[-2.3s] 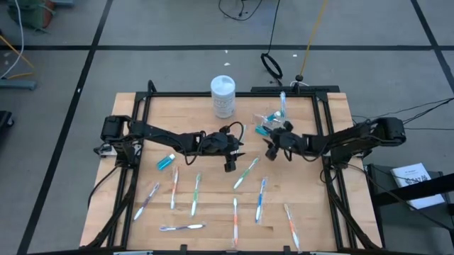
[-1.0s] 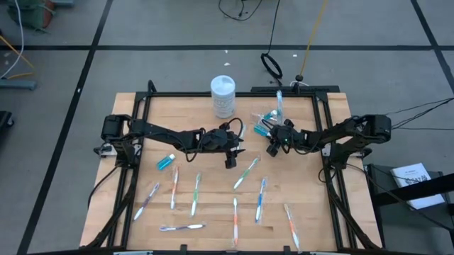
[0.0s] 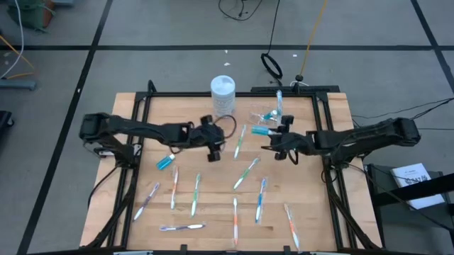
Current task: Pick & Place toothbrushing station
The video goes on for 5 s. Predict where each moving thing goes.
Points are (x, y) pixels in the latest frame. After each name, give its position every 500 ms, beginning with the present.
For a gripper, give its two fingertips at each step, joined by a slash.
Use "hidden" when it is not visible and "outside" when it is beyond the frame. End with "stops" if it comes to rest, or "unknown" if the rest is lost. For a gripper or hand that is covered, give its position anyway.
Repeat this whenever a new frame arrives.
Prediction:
small blue mouthwash bottle: (262, 130) (272, 118) (269, 115) hidden hidden hidden (267, 118) stops
robot's left gripper: (223, 132)/(225, 141) (209, 121)/(212, 130) (207, 119)/(211, 127) (207, 119)/(210, 128) (207, 119)/(210, 128) (210, 128)/(213, 136) (218, 133)/(222, 140) (239, 135)/(244, 140) (236, 131)/(241, 136) (241, 137)/(241, 138) (250, 142)/(250, 142)
robot's right gripper: (269, 133)/(270, 129) (284, 118)/(283, 115) (280, 113)/(277, 110) (276, 112)/(272, 109) (282, 107)/(280, 101) (278, 143)/(280, 137) (265, 156)/(266, 151) (268, 156)/(270, 152) (268, 156)/(270, 151) (267, 148)/(269, 143) (261, 148)/(263, 144)

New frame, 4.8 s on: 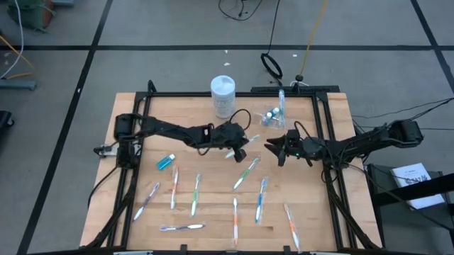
small blue mouthwash bottle: (267, 118) (267, 118) (267, 118) (267, 118) (267, 118) (267, 118) (267, 118) (267, 118) (267, 118) hidden (277, 110)
clear plastic toothbrush holder: (270, 119) (270, 119) (270, 119) (270, 119) (270, 119) (270, 119) (270, 119) (270, 119) (270, 119) (276, 116) (280, 113)
small teal mouthwash bottle: (273, 113) (273, 113) (273, 113) (273, 113) (273, 113) (273, 113) (273, 113) (273, 113) (273, 113) hidden (282, 108)
green and white toothbrush: (242, 147) (246, 152) (250, 150) (252, 148) (252, 148) (251, 147) (251, 147) (249, 149) (260, 125) (270, 98) (274, 93)
robot's left gripper: (248, 141)/(248, 141) (252, 146)/(252, 146) (251, 148)/(251, 148) (251, 147)/(251, 148) (251, 147)/(251, 147) (250, 146)/(250, 146) (250, 146)/(251, 148) (240, 142)/(241, 151) (206, 125)/(209, 137) stops
robot's right gripper: (264, 145)/(266, 141) (253, 151)/(254, 145) (248, 150)/(249, 146) (250, 148)/(251, 144) (251, 147)/(252, 143) (254, 147)/(254, 144) (253, 147)/(253, 146) (252, 145)/(252, 144) (259, 120)/(259, 120) (271, 95)/(271, 94) (277, 84)/(278, 84)

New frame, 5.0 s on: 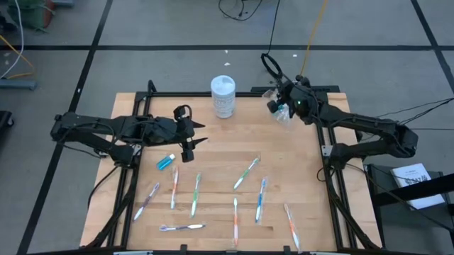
small blue mouthwash bottle: (277, 110) (276, 110) (276, 110) (267, 119) (263, 124) stops
clear plastic toothbrush holder: (280, 113) (279, 113) (279, 113) (272, 119) (268, 124) stops
small teal mouthwash bottle: (282, 108) (281, 107) (281, 107) hidden hidden hidden (270, 117) stops
light blue wrapped toothbrush: (289, 107) (289, 107) (289, 107) (280, 108) (275, 109) stops
green and white toothbrush: (274, 93) (272, 96) (272, 98) (268, 106) (264, 111) (262, 111) stops
robot's left gripper: (205, 126)/(208, 137) (205, 126)/(208, 137) (205, 126)/(208, 137) (205, 126)/(208, 137) (205, 126)/(208, 137) (205, 126)/(208, 137) (206, 127)/(208, 139) (206, 128)/(208, 139) (205, 128)/(208, 139) (189, 142)/(192, 151) (190, 169)/(195, 175)
robot's right gripper: (277, 84)/(278, 84) (278, 83)/(279, 83) (271, 90)/(272, 89) (267, 97)/(267, 96) (260, 105)/(261, 104) (265, 100)/(267, 97) (270, 140)/(272, 136) (267, 180)/(270, 176) stops

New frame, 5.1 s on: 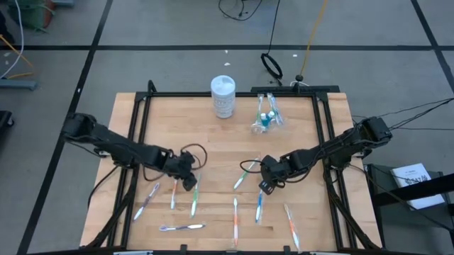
green and white toothbrush: (196, 195) (196, 195) (208, 185) (224, 173) (231, 166) (235, 163) (254, 142) (281, 111) (286, 108) (286, 112) (283, 115)
robot's left gripper: (191, 174)/(195, 180) (195, 180)/(198, 185) (208, 180)/(208, 180) (229, 169)/(229, 169) (231, 162)/(231, 163) (231, 161)/(231, 162) (230, 163)/(230, 164) (230, 163)/(230, 164) (230, 161)/(230, 162) (230, 160)/(230, 163) (236, 164)/(236, 171)
robot's right gripper: (266, 182)/(269, 179) (265, 182)/(268, 179) (252, 180)/(254, 175) (235, 176)/(235, 168) (228, 164)/(229, 157) (231, 163)/(231, 162) (260, 129)/(260, 129) (288, 100)/(289, 100) (286, 107)/(287, 106) (287, 108)/(292, 105) (285, 112)/(291, 108)

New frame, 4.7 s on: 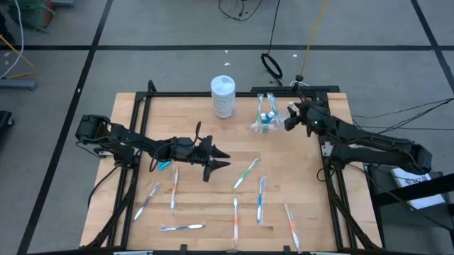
blue and white toothbrush: (260, 200) (260, 200) (260, 200) (260, 200) (261, 194) (253, 176) (238, 154) (239, 153) (241, 154) (242, 153) (243, 146)
robot's left gripper: (230, 157)/(230, 164) (244, 169)/(245, 177) (260, 185)/(263, 192) (260, 182)/(263, 188) (262, 180)/(262, 180) (253, 166)/(253, 166) (238, 143)/(238, 143) (239, 143)/(239, 143) (242, 145)/(242, 145) (243, 144)/(243, 145) (238, 143)/(239, 147)
robot's right gripper: (288, 107)/(294, 104) (281, 119)/(286, 114) (277, 124)/(282, 119) (276, 128)/(280, 122) (276, 128)/(280, 122) (277, 128)/(280, 122) (271, 134)/(272, 128) (251, 149)/(251, 142) (241, 152)/(241, 145) (241, 149)/(241, 148) (241, 143)/(241, 143)

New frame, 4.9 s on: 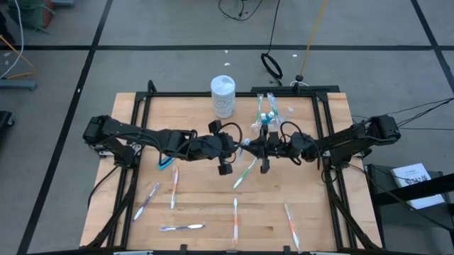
blue and white toothbrush: (242, 151) (249, 129) (257, 114) (257, 116) (258, 118) (254, 120) stops
purple and white toothbrush: (146, 202) (146, 202) (146, 202) (146, 202) (146, 202) (146, 202) (150, 199) (155, 196) (159, 193) (200, 168) (216, 160)
robot's left gripper: (239, 143)/(240, 146) (220, 134)/(222, 143) (204, 125)/(207, 134) (185, 133)/(188, 140) (167, 165)/(170, 171) (150, 183)/(155, 188) (146, 190)/(150, 195) (151, 194)/(154, 198) (165, 186)/(166, 186) (206, 160)/(206, 160) (221, 157)/(221, 157)
robot's right gripper: (241, 145)/(241, 144) (250, 118)/(250, 118) (255, 106)/(255, 105) (254, 112)/(254, 112) (253, 112)/(256, 109) (257, 107)/(261, 103) (258, 108)/(262, 103) (258, 108)/(262, 104) (257, 111)/(260, 107) (249, 140)/(248, 133) (228, 158)/(226, 148)

